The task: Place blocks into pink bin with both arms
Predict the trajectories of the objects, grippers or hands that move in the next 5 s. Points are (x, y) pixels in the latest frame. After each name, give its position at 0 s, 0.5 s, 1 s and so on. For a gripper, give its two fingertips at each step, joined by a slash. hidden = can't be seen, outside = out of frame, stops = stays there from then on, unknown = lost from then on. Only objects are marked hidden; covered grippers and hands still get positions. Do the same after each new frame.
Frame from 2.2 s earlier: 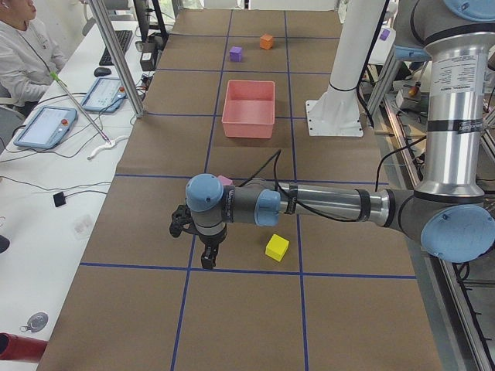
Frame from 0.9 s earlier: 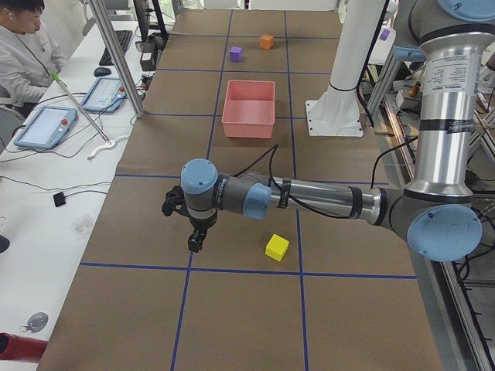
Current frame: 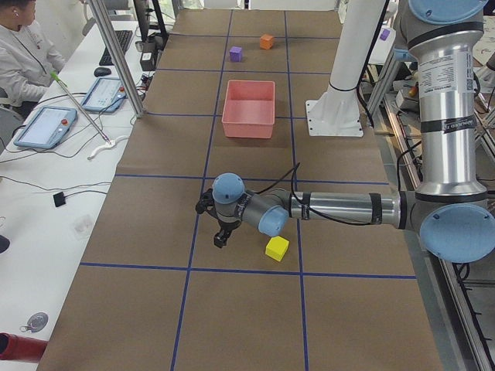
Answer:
yellow block: (277, 247) (277, 247) (277, 247) (277, 247) (272, 238) (263, 220) (253, 202) (244, 164) (239, 118) (245, 115) (251, 111)
robot's left gripper: (224, 243)/(238, 223) (252, 252)/(265, 231) (268, 257)/(280, 237) (273, 258)/(284, 237) (275, 256)/(285, 238) (273, 249)/(280, 236) (260, 222)/(267, 210) (240, 166)/(243, 154) (242, 116)/(244, 105) (248, 101)/(249, 91) (248, 107)/(251, 92)

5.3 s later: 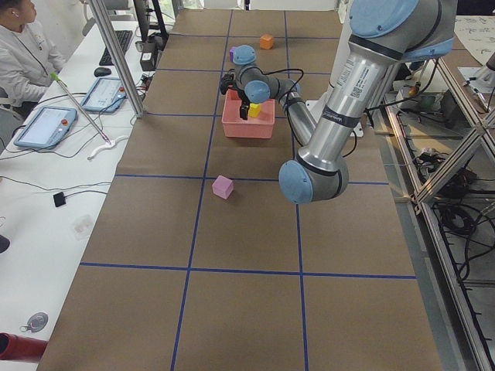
orange block: (266, 42) (266, 42) (266, 42) (266, 42) (266, 42) (266, 42) (259, 42) (250, 43) (245, 47) (249, 69) (254, 91)
robot's left gripper: (245, 120)/(250, 104) (227, 157)/(238, 140) (218, 174)/(231, 157) (218, 174)/(231, 157) (218, 174)/(231, 157) (218, 174)/(232, 157) (218, 173)/(231, 157) (218, 174)/(232, 157) (218, 175)/(231, 159) stops
robot's right gripper: (248, 9)/(247, 3) (248, 18)/(248, 13) (257, 29)/(260, 24) (261, 32)/(267, 27) (262, 40)/(268, 34) (264, 43)/(270, 37) (262, 45)/(266, 41) (249, 43)/(254, 40) (240, 49)/(246, 45) (243, 68)/(248, 62) (243, 76)/(250, 67)

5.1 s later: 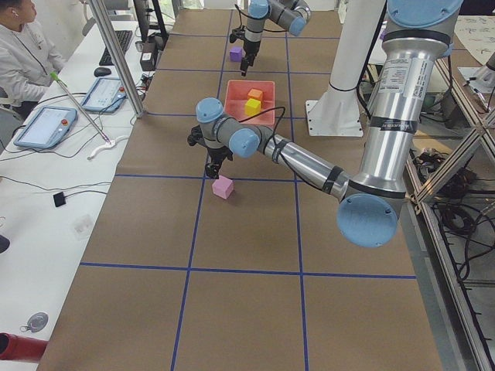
pink block: (223, 187) (223, 187) (223, 187) (224, 187) (226, 187) (232, 185) (233, 186) (234, 187) (236, 174) (239, 145) (241, 116)
robot's left gripper: (217, 178)/(230, 161) (216, 181)/(227, 164) (211, 188)/(219, 170) (216, 187)/(225, 171) (221, 189)/(230, 175) (221, 191)/(232, 177) (224, 196)/(234, 181) (229, 197)/(235, 182) (232, 185)/(236, 174) (232, 132)/(235, 122) (241, 106)/(242, 96)
robot's right gripper: (243, 76)/(249, 66) (232, 63)/(236, 53) (227, 51)/(229, 41) (227, 46)/(228, 36) (227, 45)/(227, 35) (227, 45)/(228, 35) (227, 45)/(228, 35) (227, 45)/(228, 35) (227, 45)/(228, 35) (228, 40)/(228, 30) (229, 33)/(228, 24)

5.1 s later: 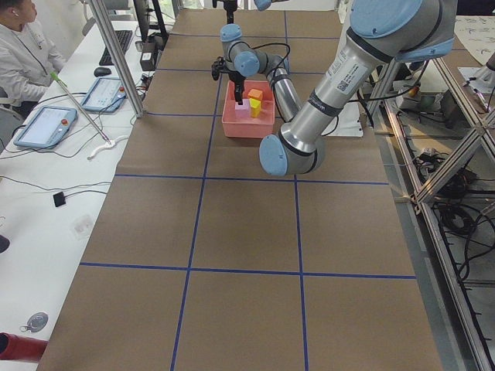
pink block: (242, 109) (250, 116) stops
purple block: hidden (236, 54) (236, 54) (236, 54) (236, 54) (232, 56) (226, 58) (229, 64) (233, 73) (238, 83) (243, 94)
robot's left gripper: (240, 104)/(242, 93) (229, 117)/(234, 102) (202, 167)/(216, 152) (198, 181)/(213, 166) (198, 180)/(213, 165) (198, 180)/(213, 165) (199, 181)/(214, 166) (199, 181)/(214, 166) (199, 181)/(214, 166) (197, 182)/(212, 167) (201, 189)/(215, 173)
robot's right gripper: (230, 34)/(229, 24) (234, 36)/(232, 27) (233, 41)/(235, 33) (234, 51)/(238, 43) (236, 56)/(239, 47) (237, 58)/(239, 51) (227, 61)/(230, 57) (224, 62)/(229, 58) (236, 80)/(241, 75) (235, 80)/(242, 72) (226, 65)/(230, 55)

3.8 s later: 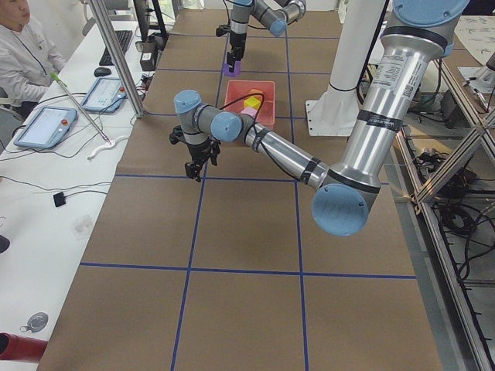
purple block: (231, 68) (236, 79) (240, 89) (244, 97) stops
robot's left gripper: (199, 181)/(214, 166) (198, 182)/(213, 167) (198, 183)/(212, 168) (202, 201)/(214, 184) (196, 239)/(209, 218) (193, 266)/(205, 241) (196, 262)/(205, 234) (198, 261)/(207, 234) (197, 259)/(206, 231) (198, 260)/(208, 233) (200, 261)/(209, 234)
robot's right gripper: (231, 73)/(236, 69) (236, 81)/(243, 75) (229, 73)/(235, 65) (224, 52)/(226, 42) (226, 29)/(226, 19) (234, 16)/(233, 7) stops

